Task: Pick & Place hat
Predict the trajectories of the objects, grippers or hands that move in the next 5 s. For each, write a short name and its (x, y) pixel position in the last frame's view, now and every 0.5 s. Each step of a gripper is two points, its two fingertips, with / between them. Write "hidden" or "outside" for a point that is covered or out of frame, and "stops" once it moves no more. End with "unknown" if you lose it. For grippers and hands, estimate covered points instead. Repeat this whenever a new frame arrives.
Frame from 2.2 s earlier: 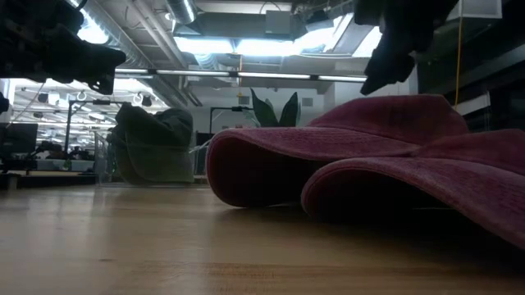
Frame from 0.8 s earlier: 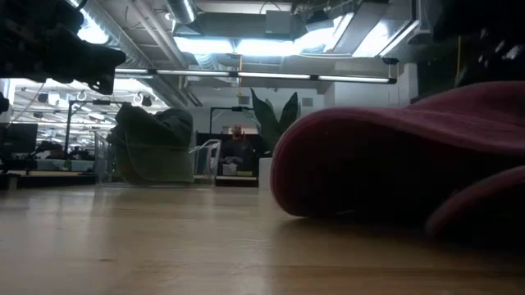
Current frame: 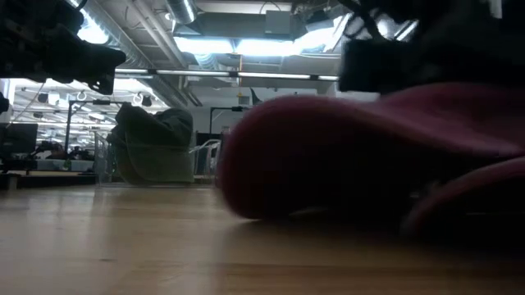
red baseball cap: (489, 197) (472, 185) (472, 185) (472, 185) (472, 185) (473, 186) (474, 186) (479, 185) (480, 173) (480, 157) (479, 151)
red baseball cap: (381, 152) (322, 151) (322, 151) (322, 151) (322, 151) (322, 151) (322, 151) (324, 151) (294, 137) (256, 121) (233, 111)
robot's right gripper: (370, 183)/(353, 189) (252, 77)/(252, 92) (441, 56)/(417, 106) outside/(498, 139) outside/(521, 172) (523, 201)/(496, 204) (506, 199)/(502, 199) (474, 133)/(471, 134) outside outside (469, 68)/(463, 74)

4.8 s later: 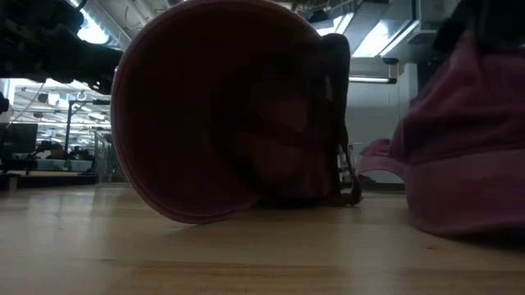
red baseball cap: (480, 147) (477, 157) (474, 164) (474, 164) (474, 164) (471, 163) (468, 162) (451, 144) (423, 99) (407, 71) (395, 48)
robot's right gripper: (473, 55)/(470, 59) (469, 83)/(462, 90) (477, 104)/(458, 121) (451, 95)/(439, 110) (477, 116)/(458, 139) (474, 128)/(461, 144) (462, 129)/(461, 130) (416, 86)/(415, 87) (408, 42)/(408, 43) outside outside

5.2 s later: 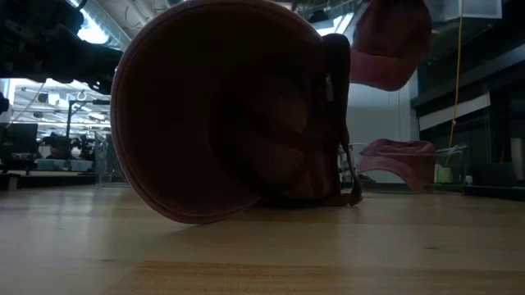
red baseball cap: (390, 39) (405, 58) (409, 92) (405, 115) (399, 125) (398, 140) (397, 140) (398, 142) (397, 148) stops
robot's right gripper: (385, 9)/(385, 9) (400, 28)/(400, 28) (397, 60)/(397, 60) (389, 82)/(389, 82) (390, 92)/(390, 92) (388, 112)/(388, 111) (388, 112)/(388, 111) (388, 115)/(388, 115) (388, 129)/(389, 129) (385, 127)/(390, 125) (382, 105)/(393, 103)

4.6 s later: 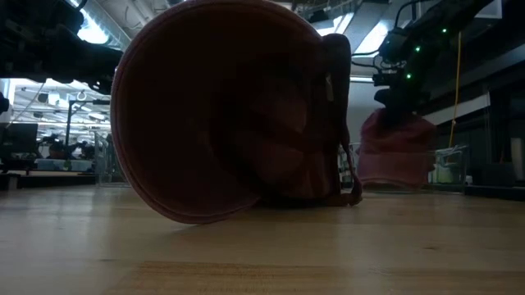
robot's right gripper: (386, 126)/(393, 123) (382, 99)/(393, 97) (392, 99)/(392, 99) (392, 106)/(392, 106) (390, 131)/(390, 131) (386, 146)/(386, 146) (381, 124)/(381, 124) (356, 86)/(356, 86) (348, 94)/(348, 94) (355, 80)/(355, 81) (339, 78)/(339, 79)

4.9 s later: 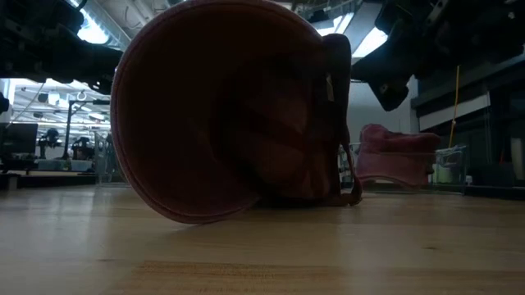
red baseball cap: (233, 111) (223, 109) (222, 114) (255, 152) (272, 203) (272, 203) (272, 203) (270, 203) (259, 203) (269, 205) (352, 161)
robot's right gripper: (343, 74)/(343, 74) (314, 95)/(314, 95) (316, 75)/(314, 76) (400, 160)/(388, 162) (467, 61)/(444, 80) (324, 104)/(314, 110) (329, 155)/(315, 157) (322, 170)/(309, 169) (326, 217)/(318, 212) (324, 208)/(323, 208) (344, 45)/(344, 45)

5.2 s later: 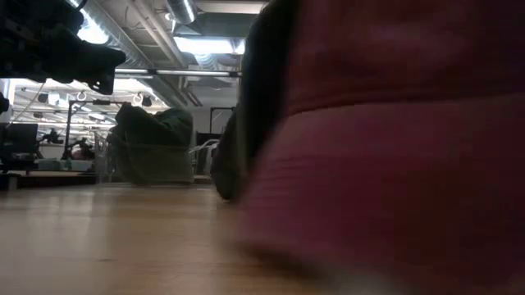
red baseball cap: (402, 131) (443, 4) (322, 107) (302, 157) (301, 160) (300, 162) (300, 162) (299, 161) (297, 161) (297, 162) (304, 150)
dark green baseball cap: (275, 107) (176, 123) (89, 190) (89, 195) stops
robot's right gripper: outside outside (310, 4)/(310, 4) (329, 98)/(328, 99) (317, 120)/(316, 122) (331, 100)/(331, 121) (322, 119)/(327, 138) (303, 116)/(308, 136) (304, 120)/(306, 133) (305, 120)/(305, 123) (323, 84)/(321, 88)

